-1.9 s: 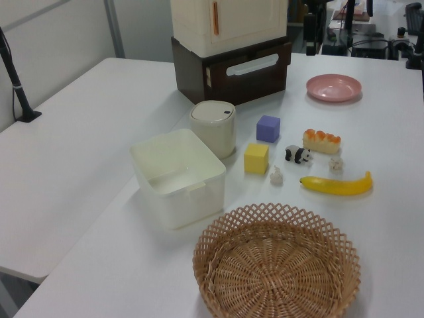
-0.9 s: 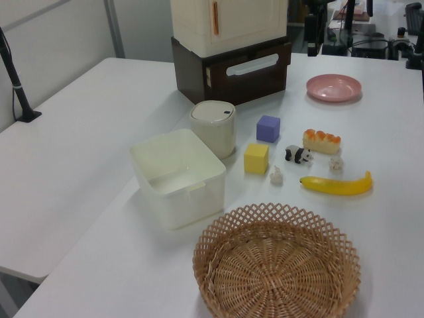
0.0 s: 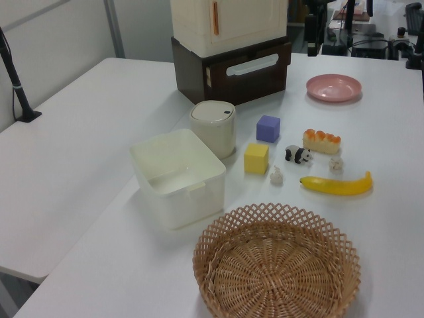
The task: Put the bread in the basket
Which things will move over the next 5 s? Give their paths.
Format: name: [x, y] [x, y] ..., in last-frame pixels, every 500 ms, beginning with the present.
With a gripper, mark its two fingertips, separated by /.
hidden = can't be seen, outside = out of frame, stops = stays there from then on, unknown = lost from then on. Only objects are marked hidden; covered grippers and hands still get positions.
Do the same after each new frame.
gripper: [319, 44]/[312, 57] [319, 44]/[312, 57] [319, 44]/[312, 57] [319, 44]/[312, 57] [319, 45]/[312, 58] [319, 47]/[312, 60] [319, 55]/[313, 69] [325, 68]/[318, 83] [333, 84]/[323, 97] [337, 97]/[327, 111] [336, 111]/[327, 126]

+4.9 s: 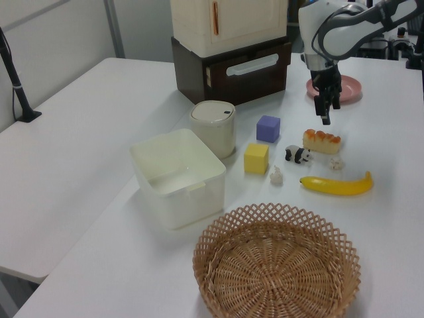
toy bread loaf: [321, 142] [321, 142] [321, 142] [321, 142] [321, 141] [315, 133] [304, 131] [295, 161] [292, 204] [269, 252] [288, 265]
gripper: [337, 109]/[328, 124] [335, 115]/[326, 130] [334, 119]/[324, 133] [330, 128]/[321, 143] [323, 140]/[318, 149] [321, 128]/[319, 132] [300, 129]/[299, 133] [288, 157]/[286, 163] [295, 197]/[294, 212] [290, 176]/[288, 203] [286, 102]/[280, 122]

